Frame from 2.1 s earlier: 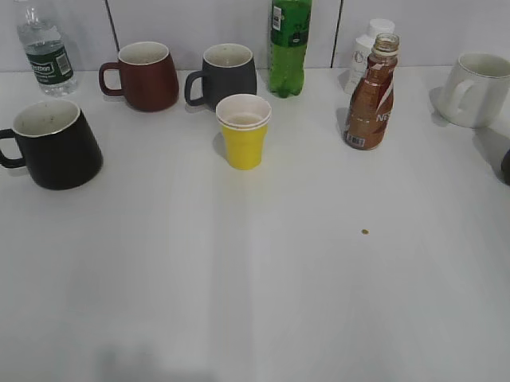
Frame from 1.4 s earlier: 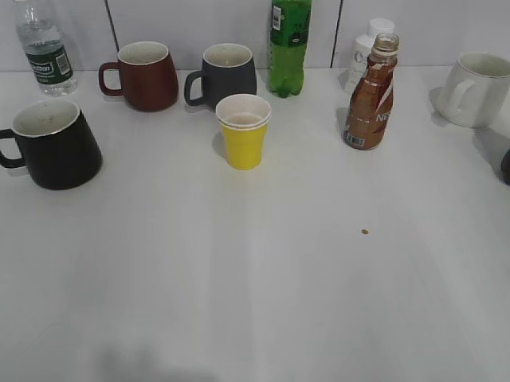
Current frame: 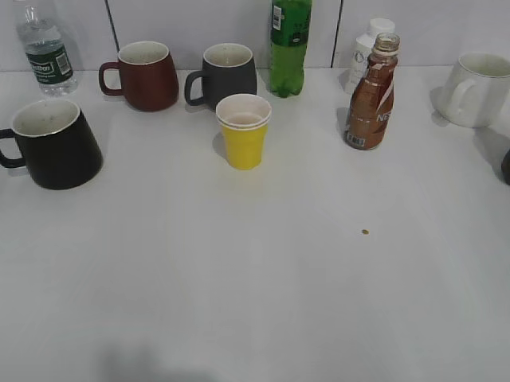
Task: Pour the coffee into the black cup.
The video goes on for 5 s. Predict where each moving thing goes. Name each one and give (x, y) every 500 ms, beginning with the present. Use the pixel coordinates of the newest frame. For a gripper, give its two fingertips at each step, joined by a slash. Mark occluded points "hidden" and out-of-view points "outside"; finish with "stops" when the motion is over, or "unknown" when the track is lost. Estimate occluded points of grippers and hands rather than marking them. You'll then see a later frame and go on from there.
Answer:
black mug: (55, 145) (55, 145) (55, 145) (55, 145) (56, 143) (58, 138) (63, 134) (81, 133) (92, 96) (139, 116) (157, 132)
robot's left gripper: outside outside outside outside outside/(14, 149) outside/(19, 144) (27, 122)/(31, 123) (46, 114)/(49, 114) (65, 68)/(68, 68) (132, 76)/(134, 77) (161, 91)/(162, 92)

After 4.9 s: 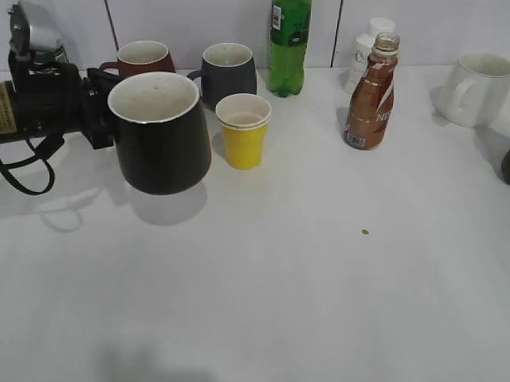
black mug: (157, 133) (156, 129) (156, 129) (156, 129) (156, 129) (156, 129) (156, 129) (156, 129) (156, 128) (206, 132) (275, 139)
brown coffee bottle: (371, 97) (371, 97) (371, 97) (371, 97) (371, 97) (371, 97) (371, 97) (375, 95) (381, 91) (403, 54) (417, 34)
robot's left gripper: (161, 91)/(163, 93) (163, 86)/(164, 88) (163, 86)/(164, 88) (163, 86)/(164, 88) (163, 86)/(164, 88) (162, 88)/(164, 89) (162, 87)/(163, 88) (162, 87)/(163, 88) (162, 86)/(163, 88) (211, 88)/(212, 90) (282, 82)/(284, 85)
robot's right gripper: outside outside outside (438, 82)/(493, 71) (390, 123)/(439, 114) (353, 139)/(399, 128) (343, 114)/(386, 109) (343, 107)/(377, 104) (350, 106)/(385, 103) (364, 71)/(406, 49) (377, 56)/(421, 13)

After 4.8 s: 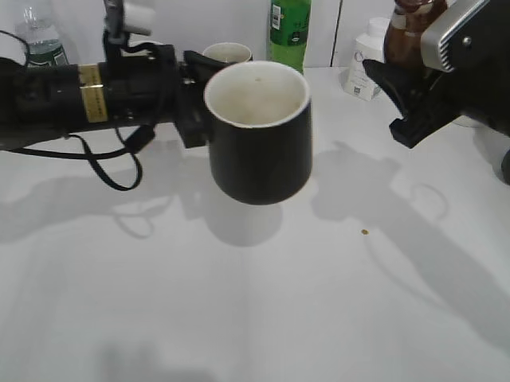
black mug: (255, 132) (317, 153) (326, 156) (327, 156) (326, 157) (325, 160) stops
brown coffee bottle: (414, 36) (421, 29) (423, 28) (421, 23) (419, 21) stops
robot's left gripper: (262, 79)/(263, 82) (322, 94)/(323, 96) (330, 98)/(332, 100) (330, 98)/(332, 100) (331, 99)/(332, 102) stops
robot's right gripper: (371, 63)/(413, 24) (378, 48)/outside (384, 43)/outside (387, 43)/outside stops

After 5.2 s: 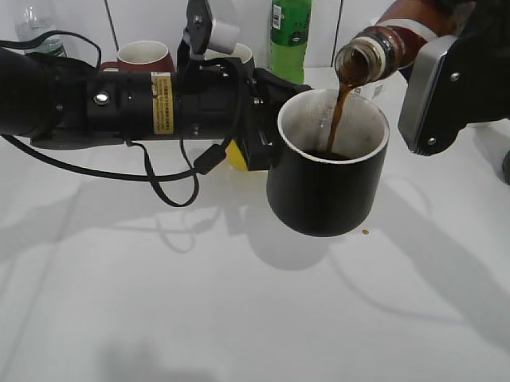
black mug: (325, 162) (325, 162) (325, 162) (325, 162) (325, 162) (325, 163) (324, 164) (324, 163) (316, 156) (235, 113) (116, 67)
brown coffee bottle: (417, 22) (416, 24) (415, 25) (415, 26) (414, 27) (413, 29) (412, 32) (418, 30) (423, 28) (424, 33) (426, 37)
robot's left gripper: (330, 103)/(332, 106) (330, 104)/(332, 106) (330, 104)/(331, 106) (330, 105)/(331, 107) (330, 106)/(331, 108) (329, 106)/(331, 108) (329, 106)/(331, 109) (328, 107)/(330, 110) (326, 105)/(328, 107) (242, 57)/(243, 59) (99, 25)/(101, 27)
robot's right gripper: (389, 42)/outside (390, 41)/outside (390, 41)/outside (391, 40)/outside (392, 40)/outside (393, 39)/outside (394, 38)/outside (394, 36)/outside (382, 48)/outside (373, 49)/(418, 22) (373, 51)/(418, 29)

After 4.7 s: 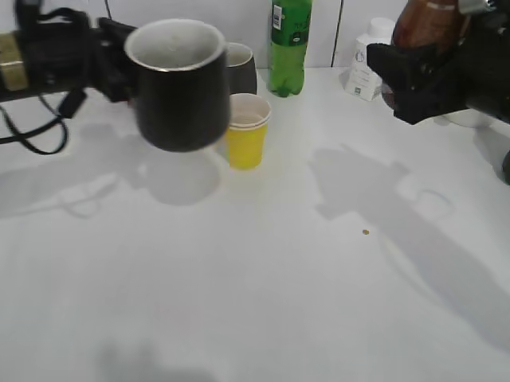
black mug: (176, 85) (73, 55) (66, 71) (60, 87) (62, 107) (65, 113) stops
brown coffee bottle: (426, 38) (426, 37) (426, 37) (426, 37) (426, 37) (426, 37) (426, 37) (426, 37) (417, 55) (391, 84) (369, 98)
robot's left gripper: (178, 42)/(180, 43) (53, 15)/(55, 16) (25, 31)/(27, 31) (18, 60)/(21, 60) (28, 90)/(30, 90) (31, 97)/(34, 98) (23, 97)/(40, 97) (17, 101)/(34, 101) (5, 122)/(23, 122) outside/(2, 88) outside/(5, 85)
robot's right gripper: (373, 52)/(418, 29) (373, 50)/(418, 27) (373, 50)/(418, 27) (373, 50)/(418, 27) (373, 50)/(418, 27) (373, 51)/(418, 28) (373, 51)/(418, 28) (373, 51)/(418, 28) (360, 68)/(402, 52) (355, 99)/(394, 92) (338, 111)/(372, 106)

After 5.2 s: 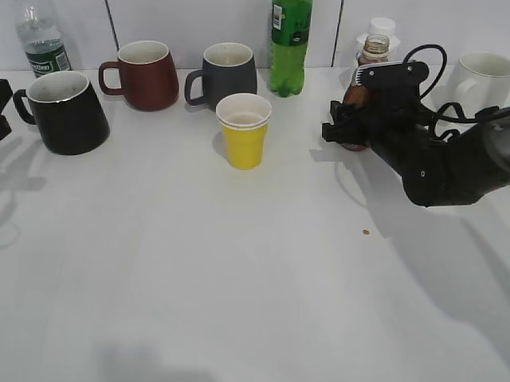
robot's left gripper: outside/(5, 85) outside/(6, 86) outside/(11, 88) outside/(15, 96) (15, 123)/(34, 123) (32, 159)/(53, 157) (7, 165)/(33, 163) outside outside stops
robot's right gripper: (336, 110)/(370, 105) (337, 119)/(378, 116) (335, 122)/(376, 119) (335, 125)/(376, 123) (334, 137)/(374, 135) (337, 160)/(378, 157) (365, 168)/(410, 160) (436, 173)/(489, 162) outside outside outside

